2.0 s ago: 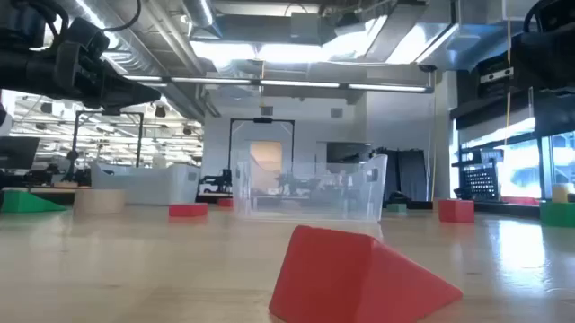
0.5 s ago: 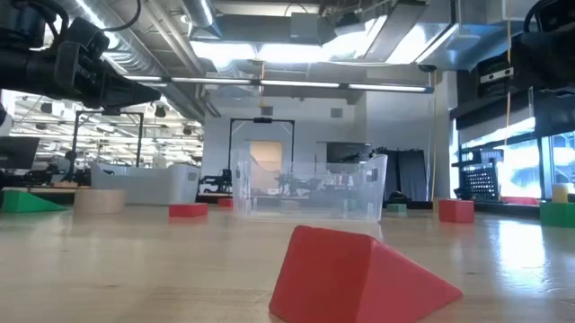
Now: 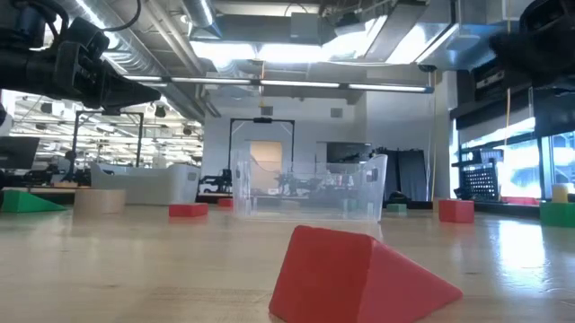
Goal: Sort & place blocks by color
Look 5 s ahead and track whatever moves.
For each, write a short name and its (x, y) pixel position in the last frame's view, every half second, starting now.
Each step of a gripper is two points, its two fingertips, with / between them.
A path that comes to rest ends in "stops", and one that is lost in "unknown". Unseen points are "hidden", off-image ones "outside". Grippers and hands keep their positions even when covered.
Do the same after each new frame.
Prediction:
thick wooden block: (447, 205) (447, 205) (447, 205) (447, 205) (447, 205) (447, 205) (447, 205) (447, 205) (447, 205) (448, 204) (434, 177)
robot's left gripper: (158, 95)/(158, 95) (158, 95)/(158, 95) (158, 95)/(158, 95) (158, 95)/(158, 95) (158, 95)/(158, 95) (158, 79)/(158, 79) (172, 55)/(172, 55) (196, 49)/(196, 49) (198, 44)/(198, 44) (198, 44)/(198, 44) (196, 49)/(196, 49)
robot's right gripper: (494, 42)/(491, 43) (456, 68)/(455, 69) (456, 59)/(455, 62) (434, 75)/(437, 87) (434, 115)/(449, 123) (435, 146)/(450, 150) (429, 174)/(443, 174) (429, 193)/(444, 190) (432, 210)/(446, 207) (438, 210)/(441, 209) (439, 189)/(442, 188)

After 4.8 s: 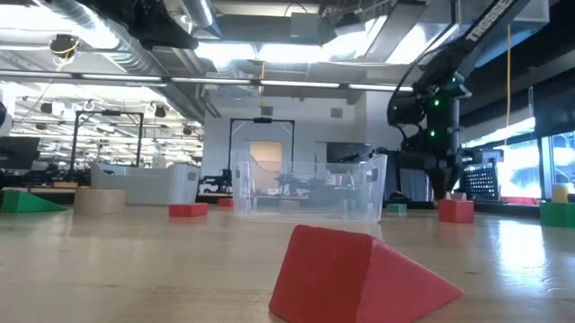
thick wooden block: (452, 199) (406, 145) (364, 95) (341, 141) (334, 190) (334, 205) stops
robot's left gripper: (198, 45)/(198, 45) (196, 50)/(196, 50) (196, 50)/(196, 50) (187, 58)/(187, 58) (185, 71)/(185, 71) stops
robot's right gripper: (438, 199)/(441, 198) (408, 148)/(410, 149) (362, 73)/(361, 75) (340, 135)/(339, 136) (338, 183)/(337, 184) (338, 185)/(335, 188) (321, 129)/(318, 135) (325, 130)/(322, 135) (333, 132)/(331, 135) (367, 125)/(359, 133) (421, 87)/(410, 101)

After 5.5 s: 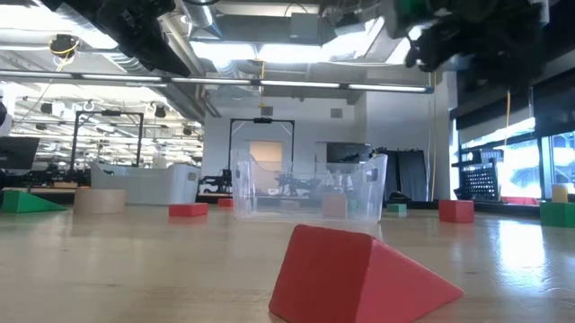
robot's left gripper: (189, 72)/(189, 72) (190, 76)/(190, 76) (190, 76)/(190, 76) (193, 72)/(193, 72) (201, 61)/(201, 61) (204, 48)/(204, 48) (211, 31)/(211, 31) (217, 27)/(217, 27) (218, 33)/(218, 33) (216, 37)/(216, 37) (210, 46)/(210, 46)
robot's right gripper: (544, 75)/(532, 95) outside outside outside outside outside outside outside outside outside (397, 118)/(403, 126)

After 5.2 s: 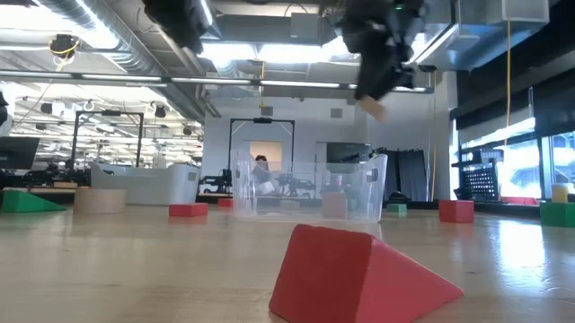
flat wooden block: (372, 108) (323, 143) (311, 183) (302, 207) stops
robot's left gripper: (201, 51)/(201, 51) (186, 58)/(186, 58) (184, 56)/(184, 56) (180, 58)/(180, 58) (180, 58)/(180, 58) (184, 54)/(184, 54) (184, 64)/(183, 48) (169, 76)/(167, 50) (154, 84)/(162, 65) (108, 150)/(120, 144) (115, 182)/(127, 174)
robot's right gripper: (357, 101)/(363, 109) (303, 139)/(308, 143) (298, 176)/(302, 179) (298, 176)/(303, 180) (294, 175)/(300, 179) (286, 171)/(292, 175) (282, 169)/(289, 174) (282, 169)/(289, 174) (278, 165)/(285, 170) (270, 72)/(272, 84) (275, 28)/(275, 42)

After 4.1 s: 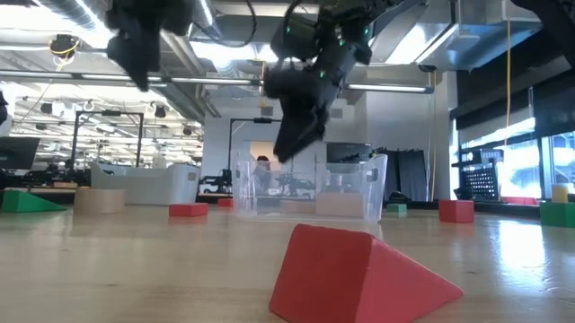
wooden cylinder block: (99, 201) (99, 201) (99, 201) (99, 201) (102, 198) (126, 176) (192, 121) (239, 128) (269, 162) (276, 203) (276, 203)
robot's left gripper: (145, 93)/(154, 76) (107, 160)/(119, 154) (112, 187)/(124, 181) (94, 211)/(106, 208) (95, 212)/(100, 211) (136, 178)/(137, 176) (206, 109)/(207, 106) (264, 137)/(265, 134) (273, 165)/(274, 162) (272, 167)/(274, 163) (240, 113)/(242, 106)
robot's right gripper: (276, 154)/(281, 160) (270, 53)/(271, 65) (279, 26)/(277, 41) (282, 24)/(278, 39) (282, 24)/(278, 40) (297, 29)/(290, 47) (342, 73)/(337, 87) (360, 54)/(356, 68) (362, 49)/(358, 63) stops

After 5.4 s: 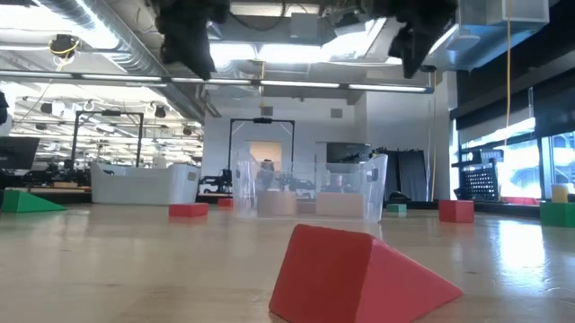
red cube block: (456, 211) (456, 211) (456, 211) (458, 211) (458, 211) (421, 179) (362, 123) (314, 93) (308, 90) stops
robot's left gripper: (209, 78)/(212, 70) (189, 67)/(192, 61) (188, 67)/(190, 61) (183, 68)/(186, 61) (178, 70)/(180, 64) (180, 74)/(185, 70) (182, 74)/(188, 72) (198, 67)/(204, 63) (199, 70)/(204, 67) (203, 68)/(208, 63) (206, 73)/(212, 63)
robot's right gripper: (417, 64)/(408, 79) (446, 157)/(431, 161) (461, 195)/(441, 195) (469, 213)/(448, 211) (464, 223)/(448, 220) (424, 195)/(415, 193) (353, 125)/(352, 125) (306, 98)/(306, 96) (300, 93)/(301, 91) stops

